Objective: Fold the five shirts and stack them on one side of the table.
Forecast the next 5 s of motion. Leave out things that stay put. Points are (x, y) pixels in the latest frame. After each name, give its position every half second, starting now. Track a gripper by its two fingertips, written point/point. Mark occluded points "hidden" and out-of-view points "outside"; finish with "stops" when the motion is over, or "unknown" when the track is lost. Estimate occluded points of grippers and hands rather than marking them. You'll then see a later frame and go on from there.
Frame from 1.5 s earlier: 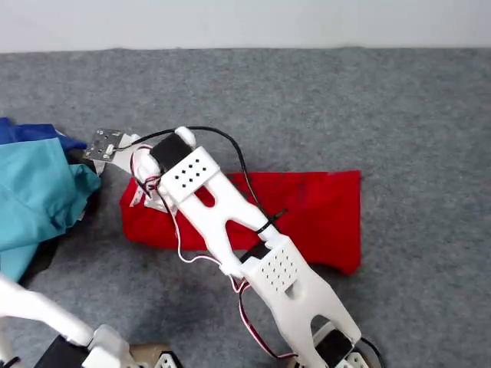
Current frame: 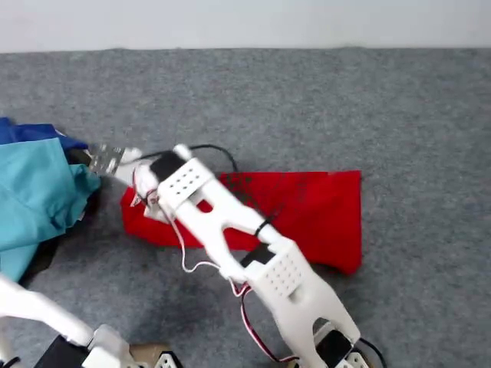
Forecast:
red shirt: (245, 215) (245, 215) (245, 215) (245, 215) (249, 216) (258, 216) (265, 217) (265, 216) (265, 215) (257, 215) (254, 212)
right gripper: (159, 213)/(166, 206) (186, 203)/(194, 197) (264, 205)/(273, 200) (314, 215)/(334, 209) (334, 218)/(362, 214) (351, 217)/(367, 215) (357, 215)/(364, 214) (319, 207)/(326, 205) (281, 199)/(288, 195) (226, 209)/(232, 205) (204, 201)/(212, 195)

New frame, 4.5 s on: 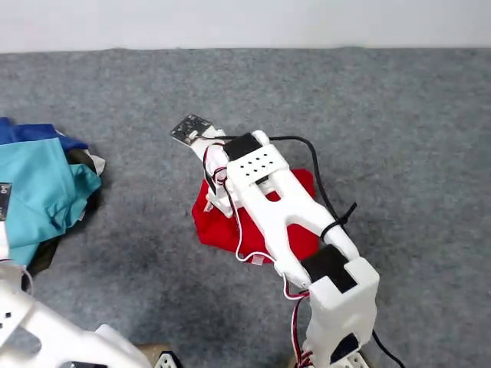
right gripper: (226, 209)/(232, 205) (204, 201)/(212, 195) (221, 217)/(233, 209) (225, 221)/(238, 213) (222, 217)/(234, 210) (219, 214)/(229, 207) (291, 248)/(299, 244) (289, 204)/(298, 200) (297, 187)/(308, 182) (298, 186)/(315, 180) (290, 215)/(326, 208)

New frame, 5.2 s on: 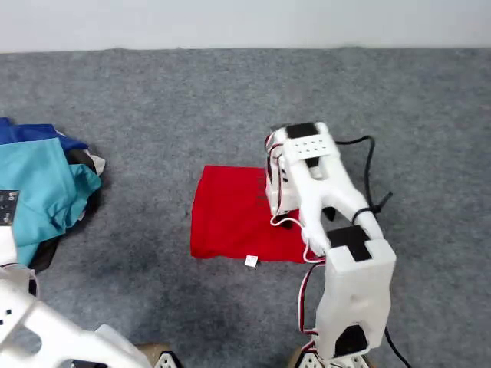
red shirt: (254, 214) (252, 214) (282, 208) (305, 194) (302, 192) (302, 192) (301, 193) (307, 194) (344, 200) (378, 203) (407, 202)
right gripper: (286, 227)/(331, 219) (282, 230)/(303, 224) (317, 211)/(325, 206) (343, 179)/(355, 167) (334, 171)/(361, 161) (313, 173)/(356, 186) (302, 178)/(341, 197) (315, 185)/(327, 189) (364, 188)/(374, 191) (404, 190)/(413, 191) (428, 188)/(438, 189)

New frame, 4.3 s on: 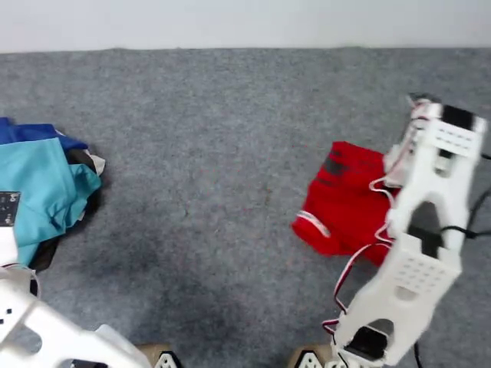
red shirt: (366, 203) (396, 202) (425, 202) (449, 201) stops
right gripper: (394, 190)/(403, 192) (419, 189)/(428, 190) (443, 187)/(453, 188) (462, 186)/(473, 187) (431, 195)/(448, 197) (412, 209)/(427, 212) (420, 202)/(431, 204) (418, 206)/(427, 207) (417, 214)/(426, 214) (422, 208)/(431, 208) (405, 213)/(415, 214)

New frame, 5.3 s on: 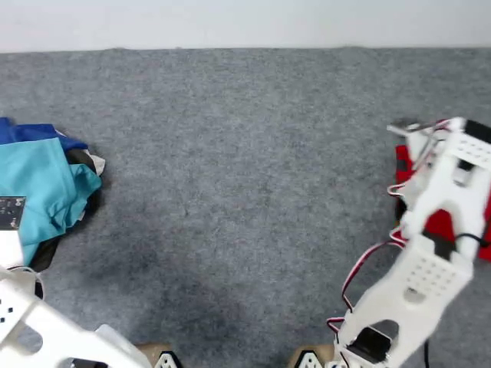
teal shirt: (37, 197) (37, 197) (37, 197) (37, 197) (37, 195) (38, 193) (42, 191) (83, 188) (185, 197) (203, 210) (203, 210)
left gripper: (7, 262)/(13, 262) (7, 262)/(13, 262) outside (0, 227)/(15, 230) (12, 218)/(24, 221) (23, 209)/(32, 211) (32, 189)/(39, 191) (63, 137)/(70, 140) (178, 134)/(192, 142) (136, 153)/(180, 171) (89, 203)/(119, 227)
right gripper: (401, 216)/(410, 217) (480, 228)/(488, 229) (481, 229)/(489, 231) (442, 229)/(451, 232) (430, 235)/(439, 238) (418, 241)/(427, 244) (408, 246)/(417, 249) stops

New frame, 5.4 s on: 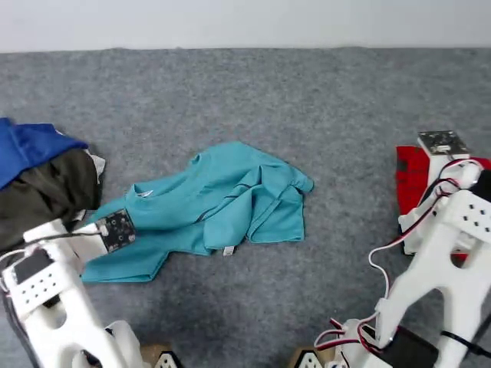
teal shirt: (203, 210) (202, 210) (202, 209) (202, 209) (196, 210) (184, 213) (173, 215) (168, 218) stops
left gripper: (54, 239)/(75, 268) (62, 246)/(82, 272) (69, 246)/(84, 267) (76, 245)/(86, 262) (67, 244)/(74, 256) (45, 242)/(50, 250) (22, 240)/(27, 244) (18, 245)/(23, 249) (20, 246)/(25, 250) (21, 248)/(26, 251) (26, 252)/(31, 256)
right gripper: (408, 246)/(417, 249) (405, 245)/(415, 248) (400, 244)/(409, 247) (395, 242)/(404, 245) (370, 241)/(380, 242) (330, 240)/(339, 238) (290, 239)/(298, 233) (266, 195)/(273, 190) (244, 147)/(254, 141) (235, 151)/(249, 142) (238, 183)/(256, 174)

